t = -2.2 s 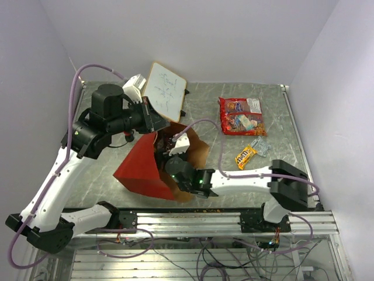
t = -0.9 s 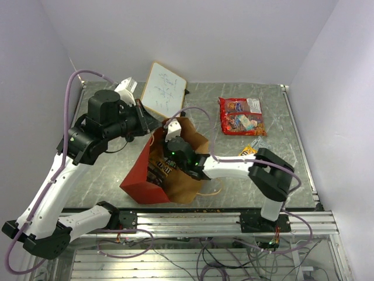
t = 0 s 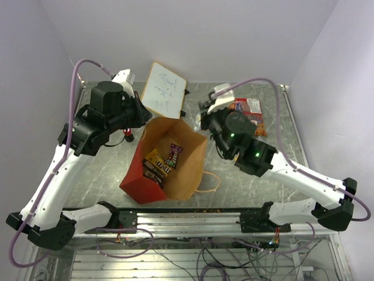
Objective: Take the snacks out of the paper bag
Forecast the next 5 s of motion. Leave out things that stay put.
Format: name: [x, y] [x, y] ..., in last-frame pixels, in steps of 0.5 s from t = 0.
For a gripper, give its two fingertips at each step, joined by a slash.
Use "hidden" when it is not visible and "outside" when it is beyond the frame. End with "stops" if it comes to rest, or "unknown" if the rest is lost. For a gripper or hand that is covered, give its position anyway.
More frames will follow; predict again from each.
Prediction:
red paper bag: [164, 162] [153, 147] [156, 147] [163, 155] [161, 156] [158, 157] [157, 160] [156, 161] [155, 163] stops
silver snack wrapper: [199, 122] [226, 140] [235, 149] [234, 149] [234, 147] stops
purple and brown M&M's packet: [174, 155] hidden hidden hidden hidden [162, 147] [162, 148] [161, 148] [157, 153] hidden hidden
brown M&M's packet: [153, 170] hidden hidden hidden hidden hidden hidden hidden hidden hidden [141, 165]
purple M&M's packet: [151, 176] hidden hidden hidden hidden hidden hidden hidden hidden hidden [138, 170]
robot's left gripper: [150, 114]/[150, 114] [136, 109]/[137, 109] [163, 115]/[164, 115] [180, 137]/[180, 137] [172, 153]/[173, 153] [156, 144]/[157, 144] [157, 142]/[157, 142] [160, 139]/[160, 139] [163, 137]/[164, 137] [160, 137]/[160, 137] [158, 138]/[159, 138]
robot's right gripper: [198, 103]/[198, 103] [242, 122]/[242, 122] [236, 135]/[236, 135] [238, 142]/[238, 142] [242, 138]/[244, 138] [225, 130]/[235, 130] [187, 167]/[191, 156] [162, 177]/[165, 164] [157, 164]/[162, 151] [153, 159]/[159, 148] [153, 151]/[154, 149]

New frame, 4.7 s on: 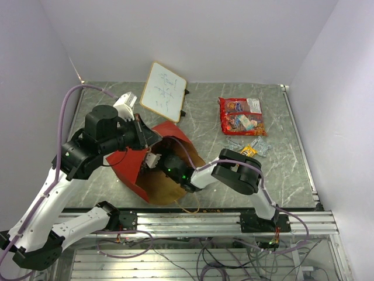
purple and brown M&M's packet: hidden hidden hidden [162, 168] [181, 155] [216, 123] [241, 145] [235, 140] [235, 140] hidden [235, 140]
brown M&M's packet: hidden [141, 165] [142, 167] [145, 168] [147, 168] [150, 170] [150, 169] stops
purple M&M's packet: hidden [138, 170] [139, 173] [140, 176] [140, 176] [144, 177] [143, 177] [143, 176] [141, 176] stops
robot's right gripper: [152, 156]/[157, 147] [154, 150]/[154, 150] [154, 158]/[154, 158] [153, 166]/[153, 166] [171, 150]/[171, 150] [218, 106]/[218, 106] [247, 126]/[247, 126] [238, 127]/[247, 127] [223, 117]/[233, 116] [182, 150]/[190, 143] [171, 169]/[177, 157]

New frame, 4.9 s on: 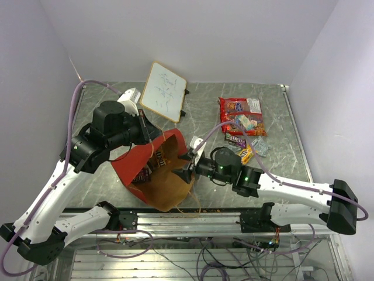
red paper bag: [154, 169] [151, 170] [152, 170] [152, 171] [153, 171] [157, 170] [158, 168] [160, 165] [169, 163] [175, 162] [167, 155]
yellow M&M's packet: [160, 157] [159, 157] [158, 157] [157, 156] hidden hidden hidden hidden hidden [159, 161] [160, 144]
brown M&M's packet: [148, 167] [147, 166] [145, 166] [144, 166] [143, 168] [147, 170] [148, 170] hidden hidden [157, 172] [155, 173]
purple M&M's packet: [140, 177] [138, 176] [137, 175] [136, 174] [138, 175] hidden hidden hidden hidden [160, 179] [156, 176]
robot's left gripper: [161, 132]/[161, 132] [161, 130]/[161, 130] [161, 130]/[161, 130] [161, 130]/[162, 130] [163, 129]/[163, 129] [164, 127]/[164, 127] [164, 127]/[164, 127] [166, 132]/[166, 132] [157, 132]/[158, 132] [159, 126]/[159, 126] [153, 122]/[153, 122]
robot's right gripper: [172, 169]/[178, 157] [162, 175]/[167, 161] [178, 168]/[184, 154] [157, 174]/[163, 161] [153, 163]/[158, 156] [154, 158]/[159, 152] [150, 159]/[159, 151] [151, 152]/[157, 148] [157, 156]/[159, 154] [162, 168]/[163, 166] [162, 153]/[164, 151]

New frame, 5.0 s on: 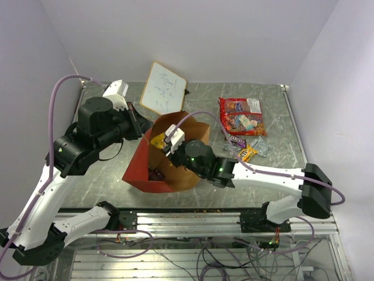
red paper bag: [167, 154] [158, 147] [162, 149] [165, 150] [162, 149] [160, 149] [158, 146] [164, 153] [163, 163] [161, 160] [161, 156]
yellow M&M's packet: [160, 142] [190, 107] [238, 104] [239, 155] [236, 153] [236, 152] [240, 147] stops
brown M&M's packet: [154, 173] hidden [157, 171] [155, 171] [157, 171] [159, 171] hidden [150, 168] [150, 170] [146, 162] hidden
purple M&M's packet: [156, 176] hidden hidden [154, 174] [155, 174] hidden hidden hidden [146, 178] [140, 176] hidden
robot's left gripper: [151, 123]/[152, 123] [147, 125]/[147, 125] [147, 128]/[147, 127] [149, 131]/[149, 131] [149, 132]/[150, 132] [139, 116]/[139, 116] [160, 117]/[161, 117] [175, 141]/[175, 141] [173, 140]/[173, 140] [163, 132]/[163, 132] [167, 139]/[167, 139]
robot's right gripper: [163, 149]/[164, 147] [189, 116]/[192, 114] [240, 111]/[243, 112] [244, 146]/[246, 147] [239, 141]/[248, 147] [214, 140]/[225, 141] [178, 159]/[188, 160] [215, 149]/[228, 151] [189, 162]/[197, 149] [202, 158]/[214, 147] [196, 153]/[205, 141]

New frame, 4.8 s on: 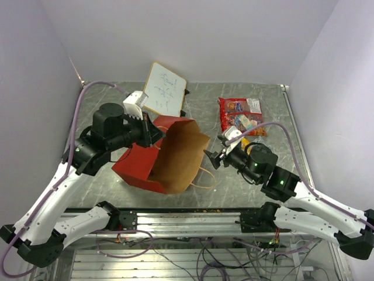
red paper bag: [162, 156] [160, 157] [160, 166] [160, 170] [159, 168] [157, 165] [164, 162] [167, 160] [161, 159] stops
brown M&M's packet: hidden hidden [145, 176] [147, 177] hidden hidden hidden [162, 170] [167, 157] [172, 141] [167, 125]
purple M&M's packet: hidden hidden [142, 180] hidden hidden hidden hidden hidden [169, 158] [174, 143] [169, 127]
robot's left gripper: [164, 133]/[164, 133] [169, 138]/[169, 138] [160, 141]/[160, 141] [160, 141]/[160, 141] [162, 137]/[162, 137] [167, 135]/[168, 135] [159, 135]/[159, 135] [150, 138]/[151, 138] [151, 138]/[151, 138] [143, 141]/[144, 141] [142, 141]/[142, 141]
robot's right gripper: [205, 149]/[217, 137] [181, 163]/[187, 151] [157, 186]/[160, 174] [149, 180]/[155, 169] [138, 182]/[145, 170] [133, 172]/[136, 168] [139, 172]/[139, 172] [157, 168]/[157, 168] [169, 156]/[169, 156] [175, 142]/[175, 142] [178, 130]/[178, 130]

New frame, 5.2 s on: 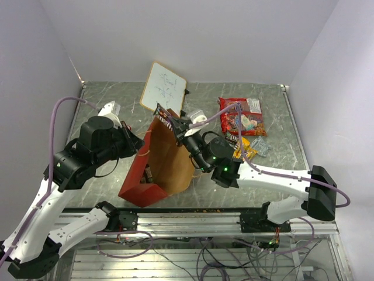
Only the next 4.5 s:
red paper bag: [158, 159] [163, 164] [163, 160] [164, 161] [164, 162] [164, 162] [164, 162] [157, 155] [152, 154] [154, 158]
brown M&M's packet: [164, 117] [158, 94] [235, 114] hidden [253, 155] [248, 159] stops
purple M&M's packet: [166, 119] [160, 97] [237, 116] hidden [256, 157] [253, 161] [255, 164] stops
robot's left gripper: [143, 142]/[143, 142] [147, 136]/[148, 136] [144, 134]/[145, 134] [149, 133]/[149, 133] [147, 134]/[148, 134] [147, 137]/[147, 137] [147, 137]/[148, 137] [141, 124]/[141, 124] [153, 123]/[153, 123] [158, 152]/[158, 152]
robot's right gripper: [171, 118]/[171, 118] [165, 97]/[165, 97] [238, 114]/[238, 114] [265, 142]/[265, 142] [258, 155]/[258, 155] [254, 155]/[260, 161] [245, 124]/[254, 128] [194, 132]/[203, 131] [184, 146]/[194, 145] [192, 137]/[203, 134]

